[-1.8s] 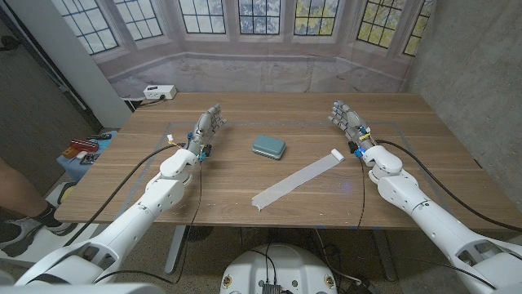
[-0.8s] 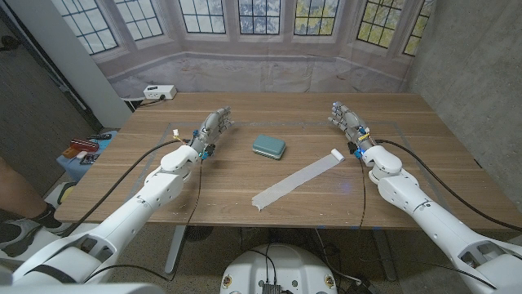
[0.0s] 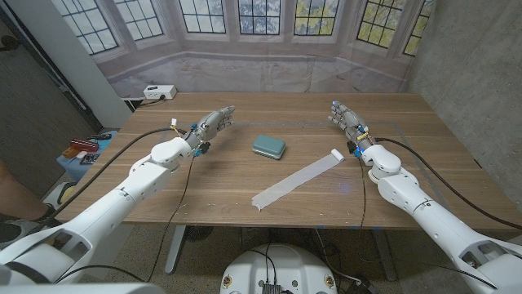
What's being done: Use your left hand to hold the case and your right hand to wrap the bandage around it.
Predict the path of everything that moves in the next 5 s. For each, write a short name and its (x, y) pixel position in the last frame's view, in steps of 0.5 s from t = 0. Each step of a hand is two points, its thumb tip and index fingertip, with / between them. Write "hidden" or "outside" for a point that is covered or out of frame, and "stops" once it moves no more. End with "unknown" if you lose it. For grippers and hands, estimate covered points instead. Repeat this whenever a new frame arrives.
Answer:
left robot hand: (232, 123)/(234, 107) (233, 121)/(238, 106) (239, 121)/(242, 108) (245, 121)/(246, 110) (250, 123)/(249, 113) (252, 126)/(252, 115) (252, 129)/(255, 116) (252, 132)/(257, 117) (251, 135)/(260, 118) (251, 138)/(261, 120) (250, 140)/(262, 121)
right robot hand: (329, 117)/(334, 103) (329, 115)/(334, 100) (329, 114)/(334, 99) (329, 113)/(335, 98) (331, 113)/(337, 98) (334, 112)/(340, 98) (335, 111)/(341, 97) (336, 111)/(342, 97) (337, 110)/(343, 97) (339, 112)/(346, 98) (342, 114)/(350, 100)

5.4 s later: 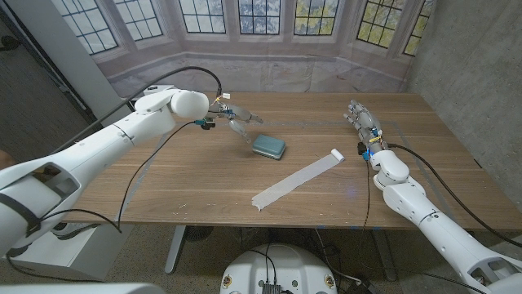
left robot hand: (250, 142)/(263, 123) (250, 144)/(265, 124) (252, 145)/(267, 126) (253, 146)/(269, 129) (254, 147)/(269, 130) (255, 149)/(270, 131) (255, 150)/(269, 132) (255, 152)/(268, 133) stops
right robot hand: (344, 115)/(352, 101) (346, 117)/(354, 103) (348, 119)/(357, 105) (351, 120)/(360, 107) (353, 122)/(362, 109) (355, 124)/(365, 111) (355, 125)/(365, 112) (356, 126)/(366, 114) (356, 127)/(366, 114) stops

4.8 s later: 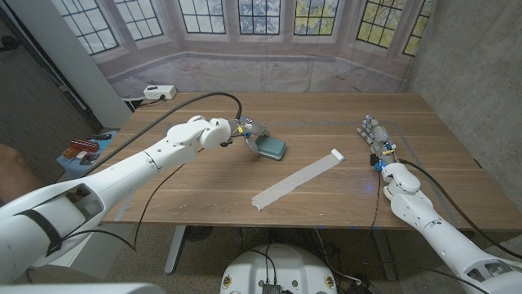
teal case: (269, 147) (269, 148) (269, 147) (270, 146) (272, 144) (274, 142) (275, 140) (276, 138) (276, 137) stops
left robot hand: (258, 154)/(268, 136) (258, 154)/(268, 137) (258, 153)/(268, 136) (258, 152)/(268, 136) (260, 150)/(270, 132) (262, 147)/(273, 130) (263, 146)/(273, 128) (264, 145)/(273, 127) stops
right robot hand: (357, 129)/(367, 116) (358, 131)/(368, 117) (358, 128)/(368, 114) (357, 125)/(366, 111) (355, 124)/(362, 110) (353, 124)/(357, 110) (349, 127)/(350, 112) (346, 130)/(343, 116) (343, 131)/(339, 121) (340, 132)/(336, 126) (338, 135)/(333, 132)

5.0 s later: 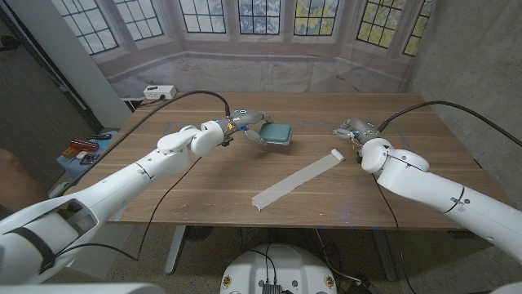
right robot hand: (338, 135)/(333, 131) (336, 140)/(330, 137) (335, 144)/(329, 141) (335, 148)/(330, 145) (336, 154)/(330, 148) (336, 157)/(330, 151) (336, 159)/(330, 152) stops

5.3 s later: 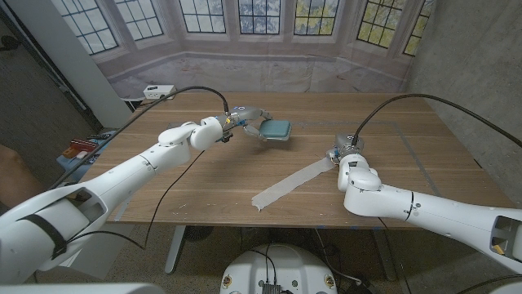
right robot hand: (336, 163)/(330, 154) (337, 162)/(332, 153) (337, 162)/(333, 152) (338, 162)/(334, 152) (338, 161)/(334, 152) (337, 161)/(334, 152) (337, 159)/(334, 149) (336, 155)/(333, 146) (335, 151)/(332, 142) (333, 146)/(331, 137) (332, 142)/(330, 133)

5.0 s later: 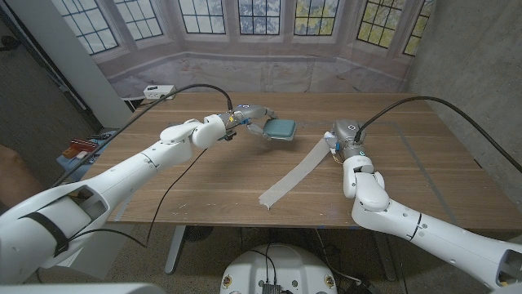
white bandage: (301, 170) (301, 168) (300, 167) (300, 165) (300, 164) (299, 162) (297, 159) (295, 156) (292, 153) (290, 150) (289, 148)
right robot hand: (332, 142)/(330, 133) (330, 138)/(329, 129) (328, 135)/(327, 126) (326, 132)/(325, 123) (323, 129)/(322, 121) (320, 126)/(320, 118) (317, 123)/(317, 115) (312, 119)/(311, 111) (307, 115)/(305, 107) (302, 112)/(300, 104) (299, 110)/(298, 102)

